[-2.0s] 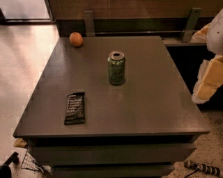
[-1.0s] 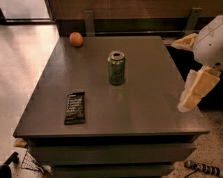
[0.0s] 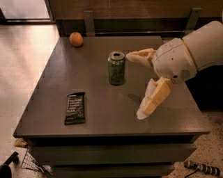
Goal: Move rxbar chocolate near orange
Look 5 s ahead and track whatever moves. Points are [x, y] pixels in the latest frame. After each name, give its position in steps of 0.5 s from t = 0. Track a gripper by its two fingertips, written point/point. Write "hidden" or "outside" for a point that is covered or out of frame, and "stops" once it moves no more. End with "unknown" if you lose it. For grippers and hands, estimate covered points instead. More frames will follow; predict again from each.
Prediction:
black RXBAR chocolate bar: [75, 108] [75, 108] [75, 108] [75, 108] [75, 108] [75, 108] [75, 108] [75, 109] [75, 109] [73, 112] [71, 116]
robot gripper with yellow fingers: [140, 116]/[128, 56] [130, 118]/[121, 59] [125, 119]/[117, 61] [114, 124]/[105, 69] [105, 126]/[97, 74] [95, 124]/[90, 76] [86, 123]/[82, 78] [81, 124]/[78, 80] [77, 128]/[75, 82] [69, 129]/[68, 92] [66, 129]/[63, 100]

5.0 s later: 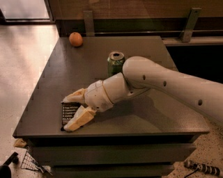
black RXBAR chocolate bar: [71, 116] [71, 114] [71, 111] [71, 102] [72, 80] [73, 57] [74, 38] [79, 25] [86, 22] [88, 21] [93, 20]
robot gripper with yellow fingers: [66, 129]/[63, 100] [65, 125]/[63, 99] [64, 122]/[63, 97] [64, 111]/[63, 89] [65, 88]/[65, 67] [65, 64]/[67, 45] [67, 42]/[71, 26] [70, 30]/[76, 17] [78, 24]/[83, 17] [81, 24]/[85, 17] [87, 23]/[90, 17]

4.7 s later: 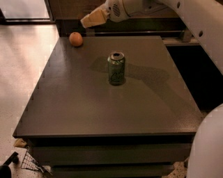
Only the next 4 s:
black RXBAR chocolate bar: [89, 21] [95, 20] [100, 19] [99, 21] [95, 27] [97, 33] [98, 35] stops
robot gripper with yellow fingers: [82, 24]/[86, 17] [89, 22]/[92, 17] [95, 21]/[98, 17] [94, 23]/[96, 19] [89, 27]/[91, 24] [91, 33]/[93, 30] [91, 35]/[93, 32] stops

